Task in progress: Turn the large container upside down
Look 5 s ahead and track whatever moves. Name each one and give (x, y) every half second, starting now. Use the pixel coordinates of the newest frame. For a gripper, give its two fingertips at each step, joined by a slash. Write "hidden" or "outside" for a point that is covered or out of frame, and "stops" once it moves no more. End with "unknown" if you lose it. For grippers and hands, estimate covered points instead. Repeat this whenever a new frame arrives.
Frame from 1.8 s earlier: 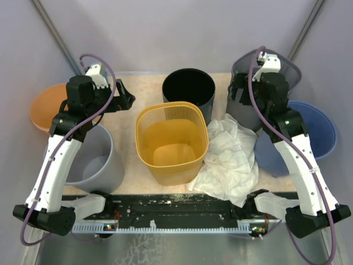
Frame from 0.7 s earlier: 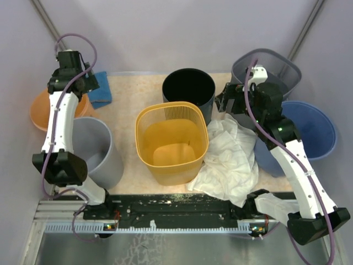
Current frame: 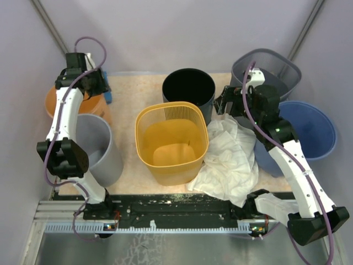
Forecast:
orange patterned bin: (79, 107) (106, 102) (112, 101) stops
light grey round bin: (84, 150) (84, 149) (84, 149) (84, 149) (79, 152) (77, 154) (74, 155) (69, 156) (57, 160) (54, 162) (54, 162)
robot's left gripper: (103, 93)/(111, 90) (134, 80)/(146, 79) (110, 84)/(129, 82) (122, 117)/(140, 115) (112, 126)/(131, 122) (122, 115)/(140, 113) (105, 120)/(125, 113) (109, 126)/(129, 120) (93, 133)/(113, 125) (117, 81)/(137, 76) (130, 84)/(139, 83)
robot's right gripper: (214, 101)/(233, 100) (213, 101)/(233, 100) (213, 101)/(232, 101) (210, 101)/(228, 101) (209, 102)/(227, 101) (208, 101)/(227, 101) (208, 101)/(226, 101) (208, 101)/(226, 101) (207, 101)/(225, 101) (207, 103)/(225, 103) (211, 103)/(229, 104)

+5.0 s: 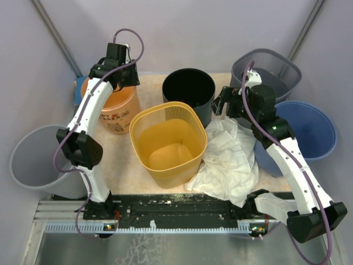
orange patterned bin: (112, 101) (112, 99) (125, 84) (140, 82) (146, 89) (144, 89) (143, 86) (144, 85) (149, 87) (151, 87) (152, 85)
robot's left gripper: (130, 84)/(138, 83) (136, 87)/(137, 86) (140, 69)/(140, 69) (135, 67)/(135, 67) (136, 79)/(139, 72) (130, 92)/(138, 84) (128, 89)/(131, 87) (138, 88)/(138, 87) (141, 89)/(141, 89) (147, 94)/(147, 94) (152, 92)/(152, 91)
robot's right gripper: (211, 103)/(229, 104) (211, 104)/(230, 104) (211, 104)/(230, 105) (213, 105)/(232, 105) (216, 105)/(235, 106) (218, 102)/(238, 103) (217, 103)/(237, 103) (217, 103)/(237, 103) (216, 103)/(235, 103) (213, 104)/(232, 104) (213, 105)/(233, 105)

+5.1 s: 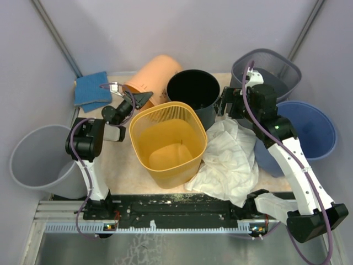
orange patterned bin: (153, 84) (151, 83) (157, 81) (169, 78) (171, 78) (165, 79) (158, 78) (151, 77) (137, 81) (131, 83) (135, 85)
robot's left gripper: (152, 93)/(152, 93) (149, 103)/(149, 103) (156, 96)/(156, 96) (166, 86)/(166, 86) (164, 90)/(164, 90) (153, 95)/(153, 95) (145, 98)/(145, 97) (138, 103)/(138, 103) (142, 115)/(142, 112) (143, 115)/(144, 108) (154, 121)/(157, 112)
robot's right gripper: (214, 104)/(233, 105) (213, 104)/(233, 105) (213, 104)/(233, 105) (214, 105)/(234, 106) (215, 105)/(234, 106) (214, 105)/(233, 106) (214, 105)/(233, 106) (213, 105)/(232, 106) (213, 105)/(231, 106) (213, 104)/(232, 105) (218, 98)/(237, 100)

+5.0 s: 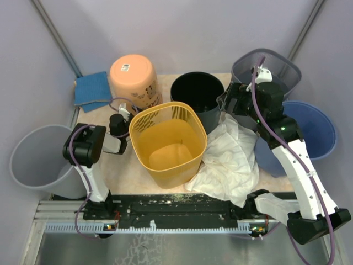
orange patterned bin: (135, 86) (135, 87) (135, 87) (126, 81) (122, 78) stops
dark cylindrical bin: (197, 104) (197, 104) (197, 104) (197, 104) (197, 104) (194, 102) (188, 99) (185, 97) stops
yellow basket: (169, 144) (169, 144) (170, 145) (170, 145) (170, 145) (168, 149) (165, 156) (163, 161) stops
robot's left gripper: (155, 121)/(158, 112) (154, 105)/(166, 99) (154, 74)/(171, 73) (140, 84)/(156, 82) (133, 68)/(151, 69) (128, 69)/(146, 72) (126, 73)/(144, 76) (122, 77)/(140, 79) (110, 84)/(130, 83) (109, 85)/(129, 83) (110, 87)/(129, 85)
robot's right gripper: (218, 99)/(238, 101) (221, 98)/(241, 102) (221, 99)/(241, 103) (217, 102)/(235, 106) (212, 103)/(226, 109) (220, 101)/(220, 101) (206, 78)/(217, 81) (182, 66)/(198, 60) (165, 101)/(178, 93) (166, 100)/(170, 97) (165, 97)/(166, 97)

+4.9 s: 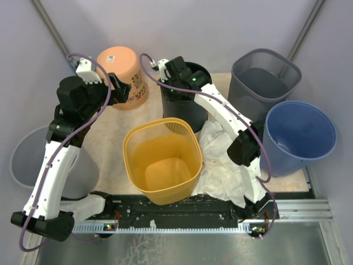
dark cylindrical bin: (185, 97) (194, 92) (178, 88) (174, 94) (180, 101) (182, 103) (182, 104) (183, 103) (177, 93) (168, 90) (169, 91)
white cloth: (227, 160) (227, 160) (227, 160) (227, 160) (227, 160) (227, 160) (227, 160) (227, 160) (225, 154) (220, 148) (220, 147)
grey mesh basket: (263, 88) (263, 88) (270, 88) stops
robot's left gripper: (109, 87)/(129, 85) (110, 88)/(129, 85) (111, 89)/(130, 86) (114, 91)/(133, 88) (133, 85)/(147, 84) (143, 88)/(153, 88) (152, 91)/(157, 92) (157, 90)/(157, 90) (156, 76)/(156, 76) (154, 70)/(154, 70) (165, 72)/(165, 72)
robot's right gripper: (166, 99)/(166, 99) (175, 81)/(176, 81) (182, 71)/(182, 71) (184, 82)/(184, 82) (194, 97)/(194, 97) (195, 104)/(196, 106) (194, 108)/(197, 110) (192, 107)/(195, 110) (188, 104)/(192, 109) (189, 109)/(195, 114) (188, 114)/(196, 119)

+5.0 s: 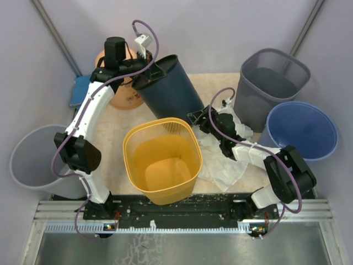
dark cylindrical bin: (169, 91) (174, 96) (174, 97) (174, 96) (177, 89) (185, 82) (184, 82) (192, 88) (193, 88) (183, 74) (180, 69)
white cloth: (220, 147) (220, 147) (220, 147) (220, 147) (220, 147) (220, 147) (220, 147) (220, 147) (220, 147) (205, 132) (200, 126)
robot's left gripper: (166, 73)/(166, 73) (171, 76)/(171, 76) (170, 74)/(170, 74) (170, 72)/(170, 72) (178, 71)/(178, 71) (184, 73)/(184, 73) (185, 75)/(185, 75) (190, 76)/(193, 81) (182, 66)/(191, 75) (145, 80)/(162, 88) (141, 90)/(158, 95)
robot's right gripper: (188, 114)/(196, 119) (201, 126)/(210, 133) (205, 122)/(219, 127) (205, 112)/(212, 112) (183, 119)/(185, 119) (178, 117)/(180, 117) (181, 111)/(186, 113) (192, 106)/(199, 108) (201, 107)/(209, 109) (184, 89)/(194, 90) (186, 96)/(196, 96)

